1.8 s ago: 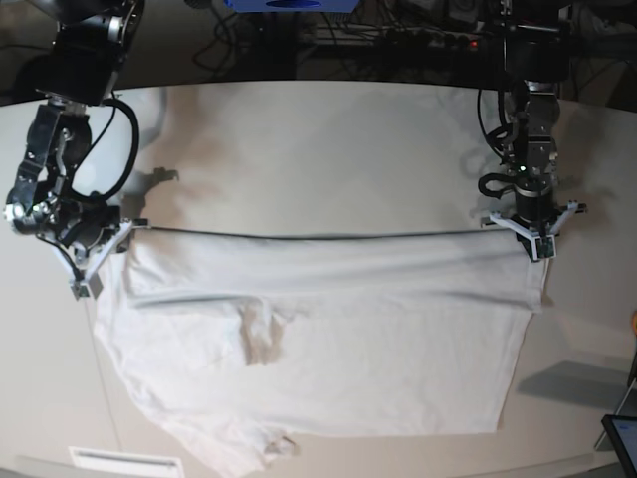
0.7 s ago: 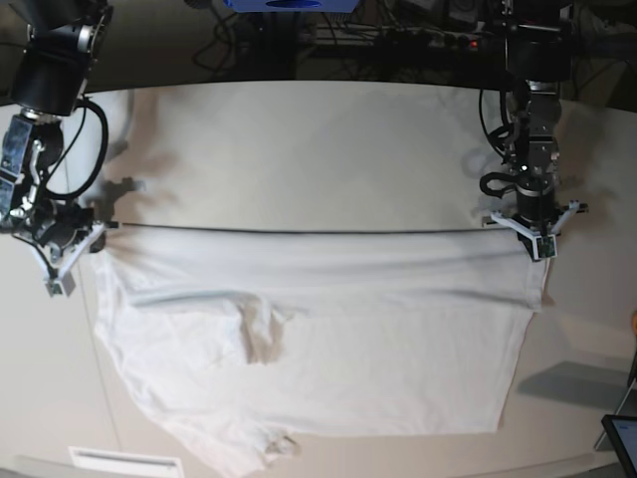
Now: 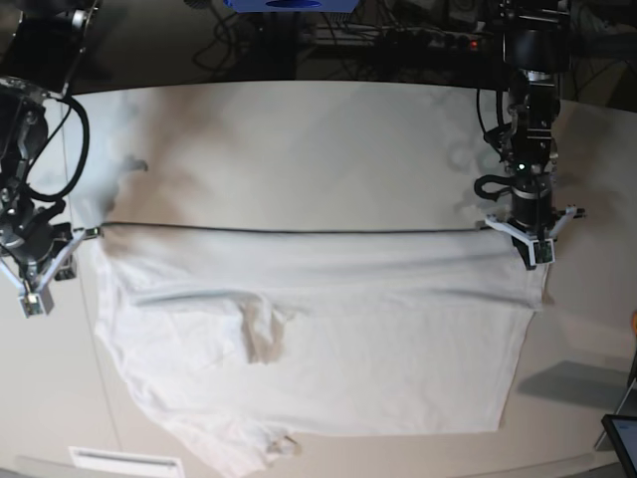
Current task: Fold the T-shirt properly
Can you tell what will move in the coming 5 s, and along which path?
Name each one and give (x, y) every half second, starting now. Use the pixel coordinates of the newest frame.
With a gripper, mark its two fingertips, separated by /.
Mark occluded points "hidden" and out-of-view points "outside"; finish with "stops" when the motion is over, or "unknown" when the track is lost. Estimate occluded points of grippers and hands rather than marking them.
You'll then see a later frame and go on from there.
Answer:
white T-shirt: (313, 335) (313, 335) (313, 335) (306, 325) (299, 316) (291, 300) (284, 282) (276, 265) (276, 265) (281, 257) (282, 256)
robot's left gripper: (528, 259)/(528, 259) (516, 278)/(516, 278) (508, 259)/(508, 259) (504, 248)/(504, 248) (485, 223)/(485, 223) (478, 190)/(477, 190) (473, 170)/(473, 170) (466, 179)/(466, 179) (488, 171)/(487, 171) (488, 155)/(487, 155) (486, 175)/(485, 175)
robot's right gripper: (80, 271)/(74, 272) (159, 249)/(158, 249) (154, 264)/(154, 264) (149, 254)/(149, 254) (121, 226)/(121, 227) (104, 187)/(104, 187) (95, 162)/(95, 162) (88, 173)/(87, 173) (89, 162)/(89, 162) (95, 154)/(95, 154) (94, 221)/(90, 222)

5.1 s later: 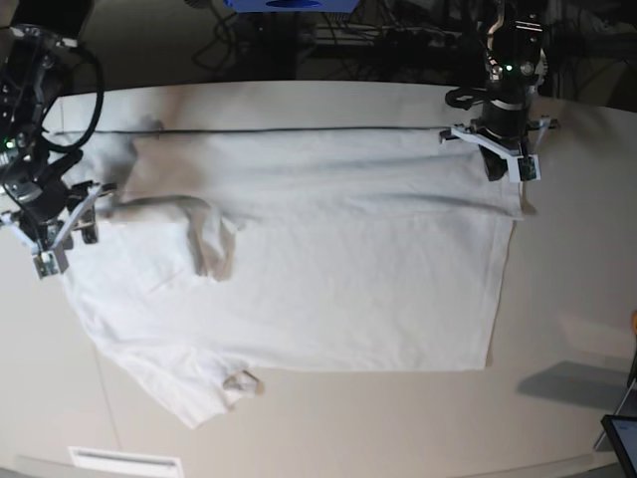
robot's left gripper: (486, 170)/(485, 170) (486, 163)/(486, 163) (487, 163)/(487, 163) (487, 164)/(487, 164) (487, 164)/(487, 164) (488, 164)/(488, 164) (488, 169)/(488, 169) (487, 171)/(487, 171) (501, 204)/(501, 204) (501, 200)/(500, 200) (497, 182)/(497, 182)
robot's right gripper: (100, 235)/(80, 240) (156, 277)/(137, 286) (167, 277)/(150, 284) (170, 275)/(158, 280) (164, 279)/(163, 280) (130, 302)/(129, 303) (136, 307)/(135, 308) (141, 307)/(126, 310) (137, 308)/(125, 313) (89, 225)/(87, 226) (107, 195)/(105, 195)

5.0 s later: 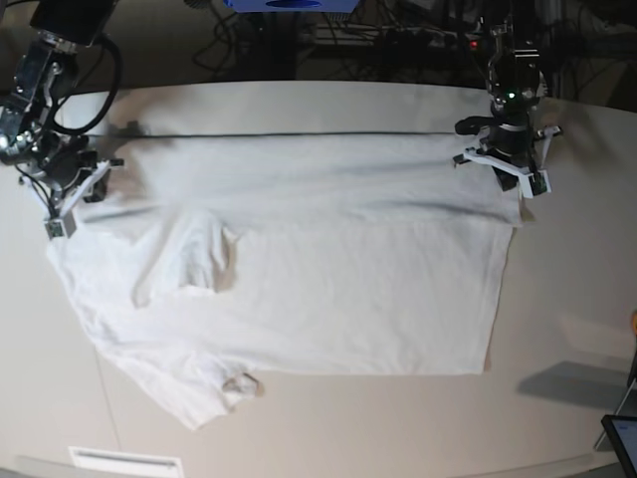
white T-shirt: (280, 260) (282, 258) (276, 244) (262, 238) stops
robot's left gripper: (497, 182)/(497, 182) (500, 174)/(500, 174) (494, 158)/(494, 159) (480, 159)/(480, 159) (479, 152)/(479, 152) (526, 185)/(526, 185) (538, 261)/(538, 261) (564, 266)/(562, 267) (572, 254)/(545, 269) stops
robot's right gripper: (107, 195)/(105, 195) (109, 185)/(107, 185) (86, 172)/(84, 172) (79, 162)/(77, 162) (74, 170)/(72, 170) (59, 215)/(56, 215) (58, 290)/(49, 287) (55, 324)/(46, 322) (80, 351)/(49, 341) (86, 343)/(58, 330) (108, 329)/(79, 317)

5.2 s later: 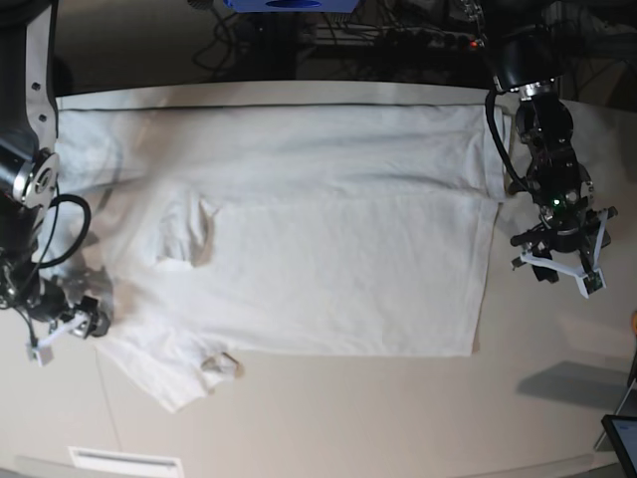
white T-shirt: (263, 235) (263, 235) (263, 235) (263, 235) (263, 235) (263, 235) (266, 234) (267, 240) (264, 240) (257, 231) (251, 225)
robot's left gripper: (574, 257)/(546, 271) (554, 272)/(523, 302) (543, 301)/(510, 338) (512, 319)/(472, 348) (482, 330)/(441, 356) (459, 333)/(447, 340) (465, 331)/(462, 332) (467, 348)/(465, 349) (469, 327)/(466, 327) (452, 300)/(449, 301) (470, 287)/(467, 287)
robot's right gripper: (108, 328)/(84, 319) (100, 318)/(97, 317) (100, 318)/(97, 317) (99, 318)/(96, 317) (99, 317)/(96, 316) (98, 317)/(96, 316) (100, 317)/(97, 316) (89, 342)/(86, 341) (86, 332)/(84, 331) (71, 331)/(68, 331) (61, 314)/(58, 314)

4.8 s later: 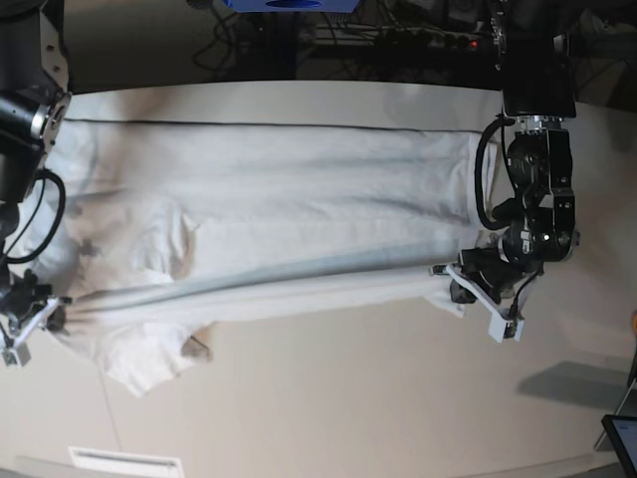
white T-shirt: (253, 227) (249, 223) (247, 218) (248, 211) (252, 205) (253, 204) (240, 201) stops
robot's left gripper: (454, 289)/(451, 289) (478, 288)/(476, 288) (476, 283)/(473, 284) (473, 265)/(470, 265) (476, 251)/(473, 251) (476, 241)/(473, 241) (498, 241)/(475, 242) (501, 261)/(477, 261) (452, 261)/(427, 262) (456, 257)/(431, 256) (490, 239)/(466, 241)
robot's right gripper: (63, 324)/(60, 323) (54, 310)/(50, 310) (44, 290)/(40, 290) (48, 269)/(44, 269) (63, 245)/(60, 245) (66, 239)/(63, 240) (48, 232)/(41, 231) (40, 237)/(30, 237) (22, 245)/outside (96, 318)/(56, 330) (134, 318)/(99, 324)

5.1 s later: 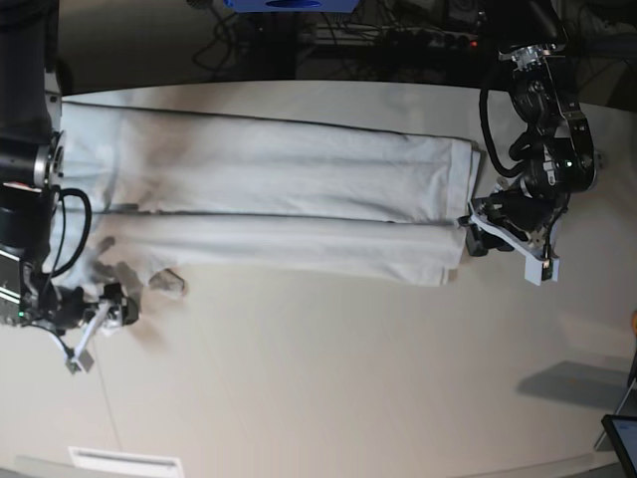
white T-shirt: (235, 199) (235, 199) (235, 199) (235, 198) (236, 197) (236, 194) (235, 188) stops
robot's left gripper: (489, 239)/(465, 242) (488, 239)/(464, 242) (489, 241)/(465, 244) (496, 244)/(472, 247) (497, 239)/(474, 242) (501, 251)/(478, 254) (502, 252)/(478, 255) (502, 252)/(479, 255) (502, 252)/(479, 255) (503, 258)/(480, 261) (503, 258)/(479, 261)
robot's right gripper: (136, 315)/(101, 320) (135, 320)/(100, 319) (111, 313)/(110, 313) (106, 310)/(105, 311) (77, 295)/(76, 296) (72, 227)/(71, 227) (62, 159)/(60, 159) (56, 123)/(55, 124) (78, 95)/(77, 95) (78, 101)/(77, 101) (116, 161)/(115, 162)

